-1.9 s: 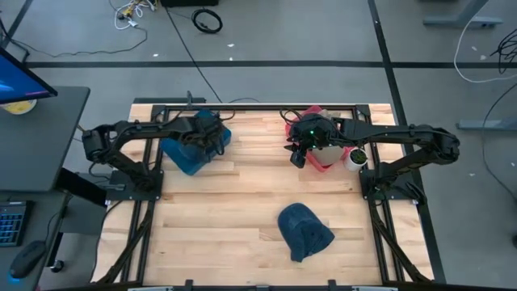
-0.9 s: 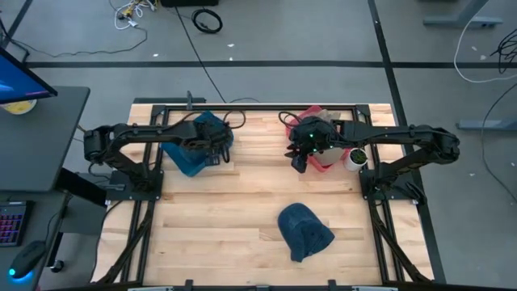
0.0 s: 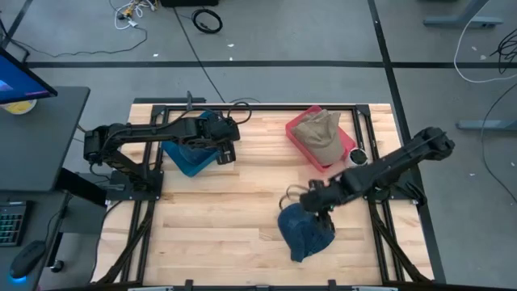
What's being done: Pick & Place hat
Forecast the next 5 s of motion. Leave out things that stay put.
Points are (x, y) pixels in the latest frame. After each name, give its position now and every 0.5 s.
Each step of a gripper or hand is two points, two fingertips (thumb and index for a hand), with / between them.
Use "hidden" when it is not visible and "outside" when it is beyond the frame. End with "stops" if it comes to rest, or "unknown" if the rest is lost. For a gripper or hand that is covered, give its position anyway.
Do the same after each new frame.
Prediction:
dark blue baseball cap: (305, 231) (305, 231) (309, 227) (304, 213) (285, 188) (274, 184) (273, 182) (272, 176) (270, 167) (268, 159) (264, 155)
human hand on the right: outside outside outside outside outside outside outside outside outside (254, 19)/(250, 24) (363, 19)/(358, 26)
robot's left gripper: (230, 134)/(232, 141) (229, 134)/(231, 142) (229, 135)/(231, 143) (244, 155)/(244, 162) (248, 167)/(248, 174) (257, 174)/(258, 179) (260, 174)/(261, 178) (260, 179)/(260, 181) (260, 179)/(260, 179) (248, 167)/(248, 167) (244, 165)/(244, 165)
robot's right gripper: (310, 222)/(308, 210) (317, 230)/(316, 218) (320, 225)/(320, 222) (312, 199)/(312, 198) (285, 176)/(285, 176) (277, 174)/(276, 173) (273, 170)/(273, 170) (273, 169)/(272, 169) (275, 167)/(273, 162) (281, 168)/(284, 160) (263, 169)/(265, 160)

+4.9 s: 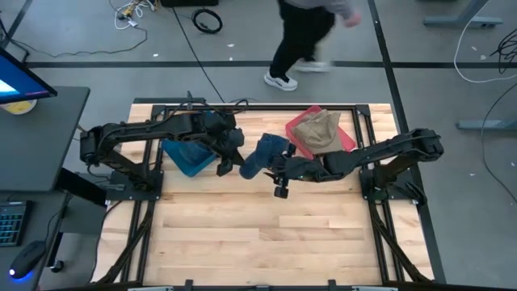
dark blue baseball cap: (265, 155) (262, 153) (261, 152) (260, 150) (234, 138) (220, 139) (211, 142) (206, 142) (205, 136) (204, 130) (204, 129)
blue plastic basket: (196, 144) (196, 144) (196, 144) (196, 144) (196, 144) (198, 145) (199, 146) (200, 144) (198, 139) (197, 134) (196, 133)
human hand on the right: (359, 18)/(355, 25) (375, 24)/(368, 29) (423, 49)/(415, 53) (459, 46)/(451, 47) (488, 39)/(482, 40) (492, 30)/(487, 33) (489, 19)/(485, 27) (486, 16)/(482, 25) (481, 24)/(477, 32) (476, 32)/(472, 38) (473, 36)/(469, 41)
robot's left gripper: (245, 165)/(245, 165) (244, 164)/(244, 165) (247, 154)/(247, 159) (251, 153)/(251, 157) (231, 151)/(231, 151) (206, 143)/(206, 144) (203, 145)/(203, 146) (201, 149)/(202, 150) (192, 139)/(195, 144) (190, 126)/(194, 132) (193, 126)/(195, 129)
robot's right gripper: (264, 172)/(267, 163) (262, 162)/(262, 160) (261, 161)/(261, 160) (259, 158)/(260, 157) (267, 164)/(268, 158) (266, 166)/(268, 157) stops

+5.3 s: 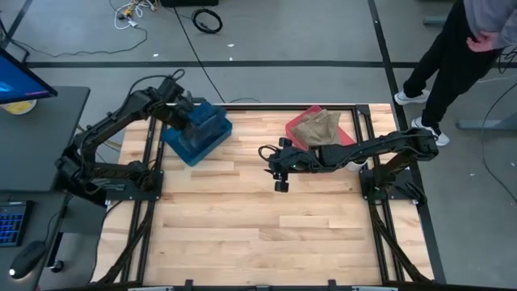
dark blue baseball cap: (204, 129) (216, 127) (213, 127) (212, 126) (210, 129) (212, 142) (225, 156) stops
human hand on the right: (472, 37)/(467, 42) (472, 42)/(468, 48) (484, 55)/(479, 62) (493, 61)/(488, 67) (495, 61)/(490, 67) stops
robot's left gripper: (199, 131)/(199, 131) (202, 139)/(202, 139) (204, 131)/(204, 131) (202, 130)/(202, 130) (200, 131)/(200, 132) (200, 134)/(201, 134) (205, 138)/(205, 138) (213, 147)/(214, 152) (228, 163)/(230, 169) (230, 171)/(233, 177) (228, 176)/(229, 182)
robot's right gripper: (265, 169)/(266, 160) (265, 169)/(266, 160) (258, 163)/(259, 153) (238, 135)/(238, 135) (213, 128)/(213, 128) (207, 129)/(207, 129) (218, 131)/(218, 131) (242, 154)/(242, 148) (252, 166)/(253, 155) (257, 167)/(257, 157) (257, 167)/(257, 157)

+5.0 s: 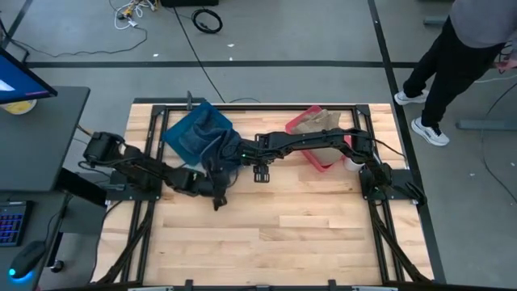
dark blue baseball cap: (222, 154) (222, 154) (222, 154) (222, 151) (221, 149) (222, 142) (213, 140) (205, 138) (198, 136) (198, 136) (196, 140)
robot's left gripper: (228, 176)/(229, 182) (216, 175)/(217, 181) (218, 176)/(219, 181) (217, 171)/(219, 175) (222, 174)/(222, 174) (217, 164)/(218, 164) (197, 154)/(197, 154) (195, 151)/(196, 151) stops
robot's right gripper: (257, 167)/(257, 157) (257, 167)/(257, 157) (256, 167)/(257, 157) (255, 166)/(256, 156) (260, 168)/(260, 158) (262, 156)/(263, 149) (261, 145)/(262, 138) (232, 132)/(232, 131) (206, 132)/(206, 132) (195, 133)/(195, 133) (196, 133)/(196, 133)

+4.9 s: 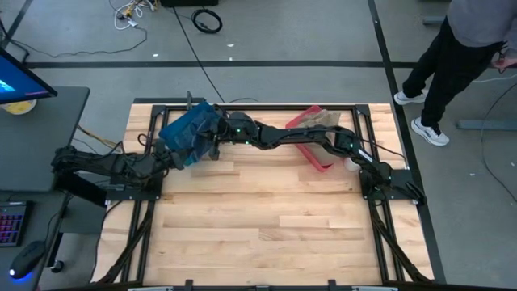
robot's left gripper: (194, 148)/(195, 148) (191, 142)/(192, 143) (200, 151)/(201, 152) (195, 135)/(195, 136) (186, 131)/(186, 131) (178, 126)/(178, 126) (175, 127)/(175, 127) (179, 131)/(179, 131) (190, 131)/(190, 131) (183, 117)/(183, 117) (183, 121)/(183, 121)
robot's right gripper: (197, 133)/(197, 133) (199, 128)/(199, 128) (198, 127)/(198, 127) (198, 128)/(198, 128) (204, 133)/(204, 132) (243, 122)/(243, 122) (280, 125)/(280, 124) (283, 136)/(283, 136) (281, 142)/(281, 141) (292, 132)/(292, 132) (312, 136)/(312, 135)

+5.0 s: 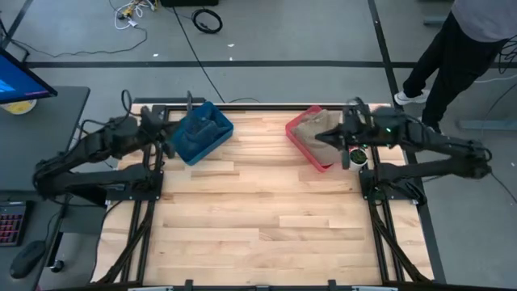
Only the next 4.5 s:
robot's left gripper: (184, 122)/(184, 122) (196, 144)/(196, 144) (195, 155)/(195, 155) (201, 162)/(201, 162) stops
robot's right gripper: (314, 136)/(314, 136) (336, 146)/(336, 146) (331, 151)/(331, 151) (323, 155)/(323, 155) stops

